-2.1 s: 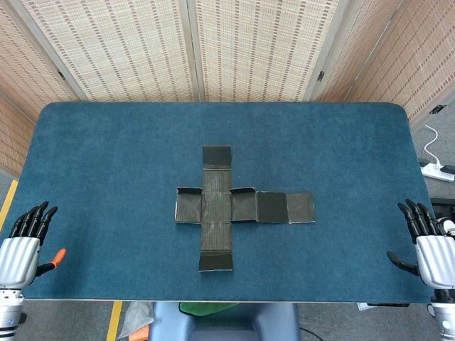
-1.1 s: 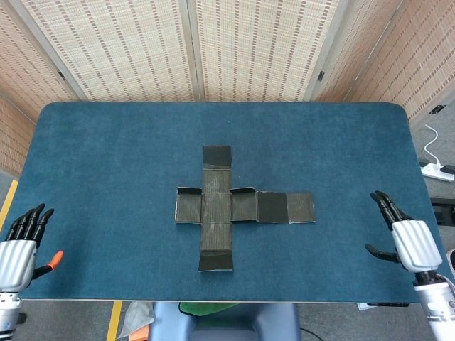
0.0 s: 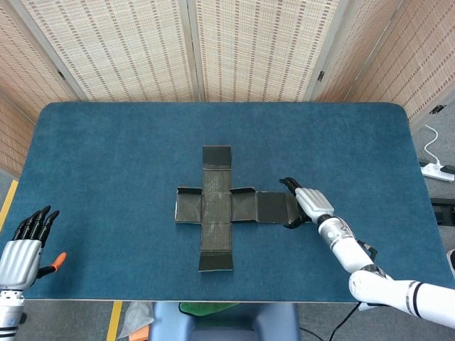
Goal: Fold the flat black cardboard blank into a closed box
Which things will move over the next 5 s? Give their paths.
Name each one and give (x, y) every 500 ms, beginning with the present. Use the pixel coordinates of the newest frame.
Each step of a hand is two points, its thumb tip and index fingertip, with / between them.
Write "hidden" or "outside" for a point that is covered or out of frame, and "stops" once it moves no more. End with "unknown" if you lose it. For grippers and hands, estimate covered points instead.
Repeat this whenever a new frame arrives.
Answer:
black cardboard box: (232, 207) (232, 207) (232, 207) (231, 207) (229, 206) (225, 208) (223, 211) (220, 212) (221, 217) (221, 220) (219, 220)
left robot hand: (65, 254)/(58, 211) (66, 256)/(59, 214) (64, 257)/(58, 215) (65, 257)/(58, 215) (79, 245)/(77, 206) (114, 225)/(119, 189) (143, 218)/(151, 181) (161, 217)/(171, 181) (173, 227)/(183, 184) (185, 237)/(197, 194) (192, 246)/(203, 202)
right robot hand: (284, 226)/(280, 180) (275, 227)/(268, 185) (270, 227)/(263, 187) (268, 226)/(261, 187) (264, 221)/(257, 185) (260, 218)/(251, 183) (257, 220)/(246, 185) (253, 220)/(242, 185) (248, 218)/(234, 187) (234, 217)/(220, 193) (222, 220)/(207, 201)

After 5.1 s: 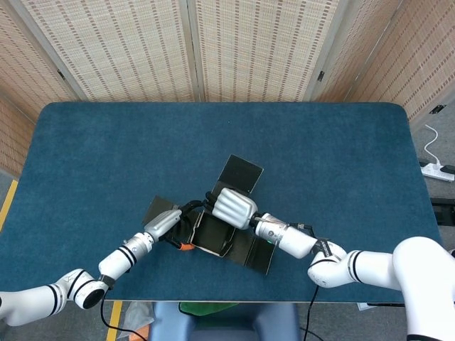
black cardboard box: (218, 220) (213, 220) (208, 221) (201, 206) (192, 193) (191, 192) (190, 195) (188, 198) (191, 203) (196, 212) (195, 213)
left robot hand: (193, 247)/(204, 204) (198, 252)/(198, 212) (196, 252)/(195, 215) (185, 241)/(179, 208) (176, 227)/(169, 201) (175, 227)/(169, 202) (178, 233)/(173, 203) (181, 240)/(178, 203) (183, 247)/(181, 209) (186, 253)/(188, 215) (185, 249)/(188, 213)
right robot hand: (220, 220)/(205, 202) (213, 222)/(196, 205) (217, 217)/(195, 197) (259, 213)/(237, 181) (283, 217)/(280, 169) (258, 211)/(253, 153) (233, 212)/(220, 162) (210, 215)/(188, 178) (201, 227)/(176, 205) (211, 236)/(187, 213) (215, 239)/(188, 224)

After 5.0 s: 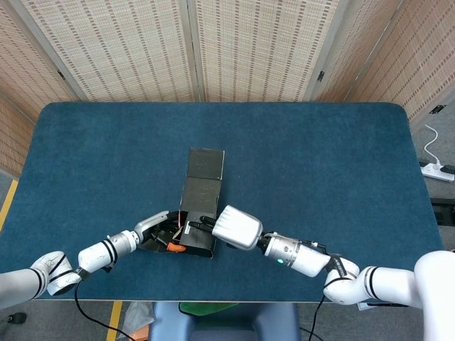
black cardboard box: (195, 213) (197, 218) (197, 219) (197, 219) (197, 220) (197, 220) (198, 221) (201, 221) (206, 218) (209, 215) (210, 215)
left robot hand: (185, 249)/(188, 213) (188, 253)/(191, 215) (190, 257)/(193, 217) (192, 259)/(194, 218) (193, 260)/(195, 219) (193, 260)/(195, 220) (195, 259)/(196, 221) (196, 259)/(197, 221) (196, 255)/(199, 218) (194, 251)/(197, 209) (186, 248)/(188, 201)
right robot hand: (215, 239)/(188, 224) (207, 245)/(186, 231) (213, 251)/(194, 236) (214, 252)/(198, 238) (212, 254)/(197, 242) (212, 255)/(199, 246) (214, 257)/(203, 246) (215, 257)/(206, 247) (220, 254)/(208, 242) (240, 249)/(214, 225) (253, 263)/(236, 221)

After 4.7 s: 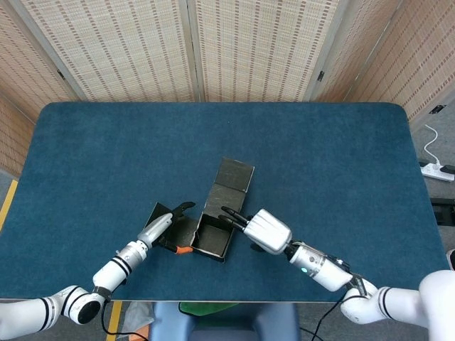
black cardboard box: (210, 215) (210, 215) (207, 212) (201, 210) (199, 207) (198, 182) (192, 169) (199, 182) (204, 187) (206, 193) (203, 197)
left robot hand: (192, 249)/(195, 204) (182, 247)/(183, 199) (178, 246)/(178, 197) (174, 244)/(174, 196) (171, 243)/(171, 195) (160, 238)/(161, 215) (172, 266)/(173, 247) (167, 230)/(157, 205) (174, 229)/(175, 206) (181, 230)/(190, 212) (182, 234)/(193, 221)
right robot hand: (252, 247)/(219, 217) (254, 274)/(247, 223) (227, 261)/(235, 215) (222, 248)/(227, 203) (216, 246)/(225, 202) (208, 222)/(222, 186) (208, 212)/(222, 172) (219, 226)/(232, 184) (217, 235)/(228, 193) (216, 242)/(225, 200) (215, 245)/(222, 203)

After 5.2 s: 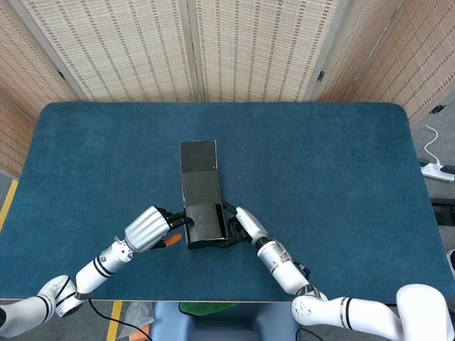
black cardboard box: (203, 198) (201, 202) (200, 203) (199, 203) (198, 204) (198, 205) (198, 202) (198, 201) (196, 205) (202, 207) (202, 207)
left robot hand: (181, 235)/(193, 223) (181, 235)/(196, 220) (183, 239)/(196, 227) (184, 242)/(194, 232) (183, 244)/(193, 234) (183, 244)/(194, 234) (179, 240)/(191, 224) (170, 237)/(178, 207) (162, 238)/(165, 195) (159, 251)/(165, 207) (171, 249)/(178, 207)
right robot hand: (215, 246)/(221, 203) (213, 247)/(218, 207) (211, 247)/(217, 207) (211, 247)/(216, 208) (211, 249)/(216, 210) (211, 250)/(215, 211) (210, 247)/(215, 208) (209, 249)/(215, 208) (209, 261)/(215, 213) (225, 257)/(228, 209) (240, 236)/(245, 182)

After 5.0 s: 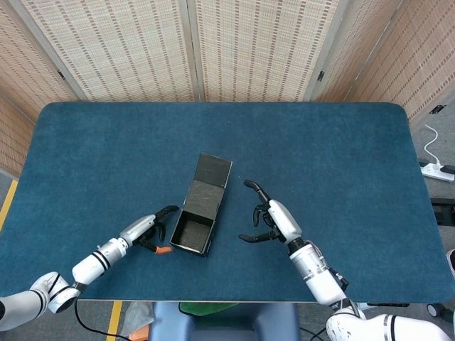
black cardboard box: (202, 207) (202, 207) (203, 204) (204, 200) (195, 232) (192, 234) (188, 232) (188, 230) (191, 224) (190, 221) (193, 224)
left robot hand: (171, 249)/(178, 207) (180, 251)/(183, 210) (186, 250)/(185, 210) (188, 248)/(186, 208) (180, 246)/(189, 205) (179, 244)/(180, 204) (175, 244)/(178, 198) (164, 242)/(168, 199) (147, 243)/(154, 198) (140, 240)/(146, 195) (120, 229)/(120, 185)
right robot hand: (240, 236)/(245, 182) (243, 233)/(249, 185) (236, 223)/(242, 179) (220, 206)/(228, 164) (190, 214)/(190, 183) (194, 230)/(191, 201) (195, 236)/(191, 205) (198, 240)/(189, 209) (201, 239)/(183, 209) (206, 234)/(191, 213) (229, 223)/(214, 192)

